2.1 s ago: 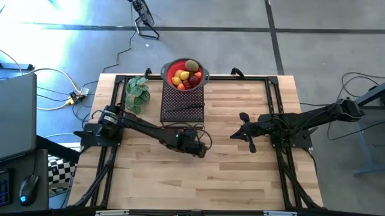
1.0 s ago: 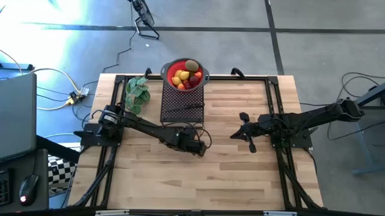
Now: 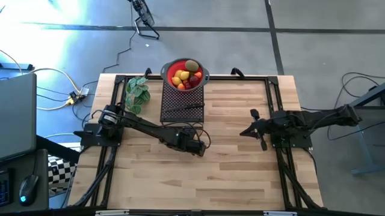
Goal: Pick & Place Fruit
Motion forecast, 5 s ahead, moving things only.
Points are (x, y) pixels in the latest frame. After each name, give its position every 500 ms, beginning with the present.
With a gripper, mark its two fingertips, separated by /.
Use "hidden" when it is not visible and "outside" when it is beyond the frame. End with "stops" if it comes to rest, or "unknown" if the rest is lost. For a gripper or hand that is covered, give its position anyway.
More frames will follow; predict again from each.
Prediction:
robot's left gripper: (188, 142)/(198, 146) (188, 143)/(198, 147) (188, 143)/(198, 147) (190, 143)/(197, 146) (190, 145)/(196, 147) (190, 145)/(196, 147) (190, 145)/(196, 148) (190, 146)/(196, 148) (191, 147)/(197, 150) stops

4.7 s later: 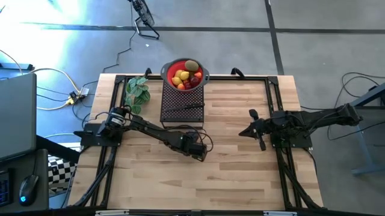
robot's left gripper: (191, 149)/(197, 152) (192, 151)/(197, 155) (194, 151)/(199, 154) (193, 147)/(199, 149) (194, 141)/(200, 142) (192, 142)/(198, 144) (191, 144)/(198, 145) (192, 145)/(198, 147) (194, 145)/(200, 147) (189, 149)/(194, 152) (188, 149)/(193, 152)

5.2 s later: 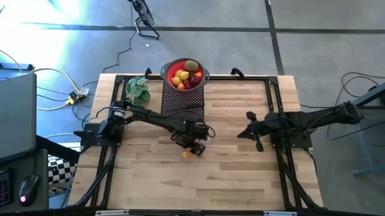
robot's left gripper: (187, 148)/(194, 152) (182, 153)/(189, 158) (185, 151)/(191, 157) (184, 152)/(190, 157) (184, 152)/(190, 157) (185, 153)/(189, 156) (185, 153)/(189, 157) (185, 153)/(189, 157) (186, 152)/(189, 156) (197, 151)/(200, 155) (198, 118)/(202, 122)

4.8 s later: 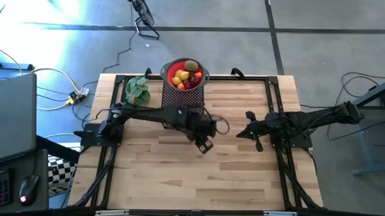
robot's left gripper: (199, 137)/(203, 142) (189, 92)/(195, 95) (176, 72)/(182, 73) (173, 72)/(179, 74) (172, 71)/(182, 73) (177, 76)/(181, 78) (195, 102)/(195, 102) (204, 121)/(204, 121) (211, 124)/(211, 125) (222, 125)/(222, 125) (230, 137)/(229, 138)
robot's right gripper: (236, 136)/(236, 136) (236, 136)/(236, 136) (236, 136)/(236, 136) (236, 136)/(236, 136) (236, 136)/(236, 136) (236, 136)/(236, 136) (236, 136)/(236, 136) (236, 136)/(236, 136) (236, 136)/(236, 136) (235, 131)/(235, 131) (234, 128)/(234, 128)

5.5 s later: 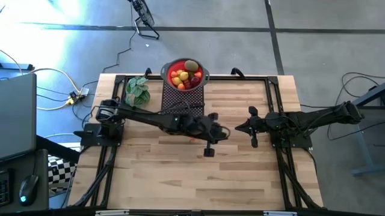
robot's left gripper: (228, 137)/(228, 137) (211, 133)/(210, 134) (190, 130)/(190, 130) (175, 129)/(175, 129) (162, 127)/(162, 127) (157, 124)/(157, 124) (157, 125)/(157, 125) (157, 127)/(157, 128) stops
robot's right gripper: (235, 128)/(235, 128) (234, 128)/(234, 128) (231, 121)/(231, 121) (225, 121)/(225, 121) (218, 126)/(218, 126) (204, 127)/(204, 127) (195, 134)/(195, 134) (193, 138)/(193, 138) (192, 136)/(192, 136) (189, 140)/(189, 140) (188, 141)/(188, 141)

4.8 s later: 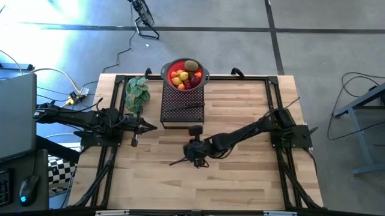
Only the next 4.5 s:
robot's right gripper: (188, 143)/(188, 143) (188, 137)/(188, 137) (193, 146)/(190, 137) (194, 142)/(191, 134) (195, 144)/(193, 135) (198, 138)/(194, 131) (194, 139)/(192, 135) (191, 133)/(191, 133) (193, 135)/(193, 135) (194, 136)/(194, 136)

